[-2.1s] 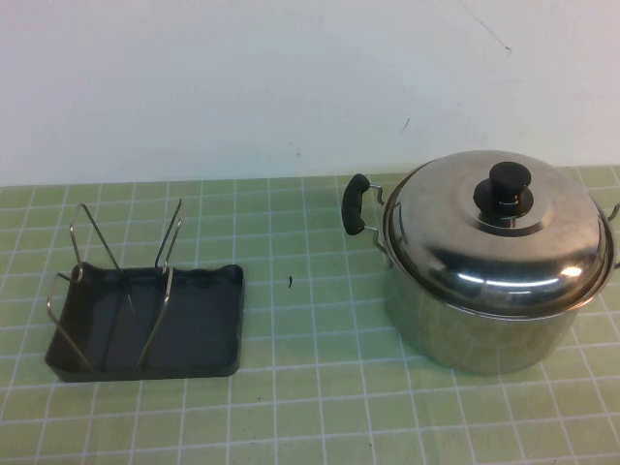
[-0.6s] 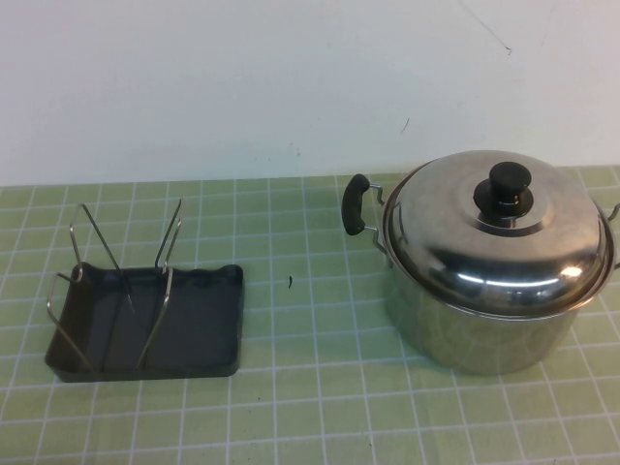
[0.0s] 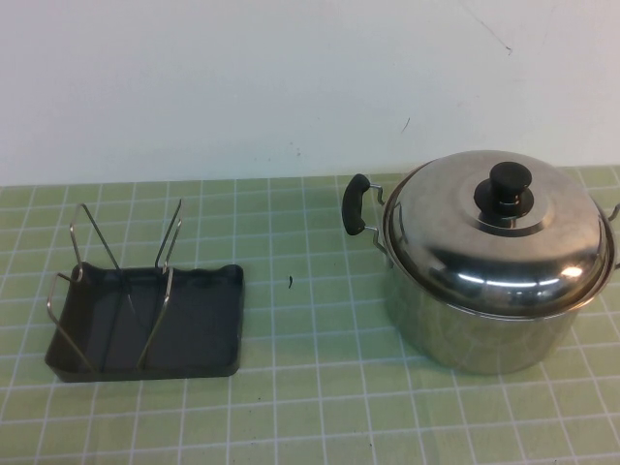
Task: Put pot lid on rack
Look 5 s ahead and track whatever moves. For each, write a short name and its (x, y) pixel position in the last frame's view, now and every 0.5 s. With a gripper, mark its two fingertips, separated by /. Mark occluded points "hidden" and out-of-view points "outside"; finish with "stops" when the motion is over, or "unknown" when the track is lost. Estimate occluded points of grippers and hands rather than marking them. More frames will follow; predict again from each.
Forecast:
steel pot lid with black knob: (498, 232) (498, 232) (498, 232) (498, 232) (498, 232) (496, 190) (491, 147) (486, 170) (478, 172) (468, 162) (448, 150)
robot's left gripper: outside outside outside outside outside outside outside outside (2, 382)/(2, 382) (185, 219)/(201, 195) (355, 181)/(386, 163)
robot's right gripper: outside outside outside (497, 157)/(557, 136) (459, 174)/(509, 160) (462, 131)/(494, 117) (486, 37)/(523, 14) (457, 84)/(489, 58) (454, 88)/(486, 61) (451, 62)/(482, 32) (451, 68)/(483, 39)

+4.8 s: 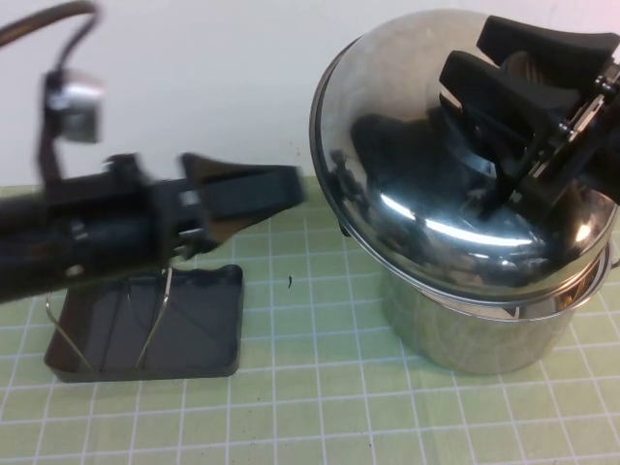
steel pot lid with black knob: (463, 158) (426, 139) (389, 120) (317, 111) (146, 145) (147, 190) (133, 233) (121, 253) (117, 257) stops
robot's left gripper: (281, 206)/(305, 185) (425, 140)/(457, 124) (446, 128)/(458, 121) (341, 66)/(351, 65) (176, 163)/(189, 167) (195, 204)/(206, 208) (182, 227)/(193, 231) (152, 206)/(188, 219) (13, 211)/(15, 211) outside outside
robot's right gripper: (451, 62)/(482, 33) (451, 70)/(482, 41) (449, 69)/(489, 32) (463, 57)/(515, 0) (490, 39)/outside (478, 60)/outside (472, 75)/(526, 11) (472, 77)/(525, 13) outside outside outside

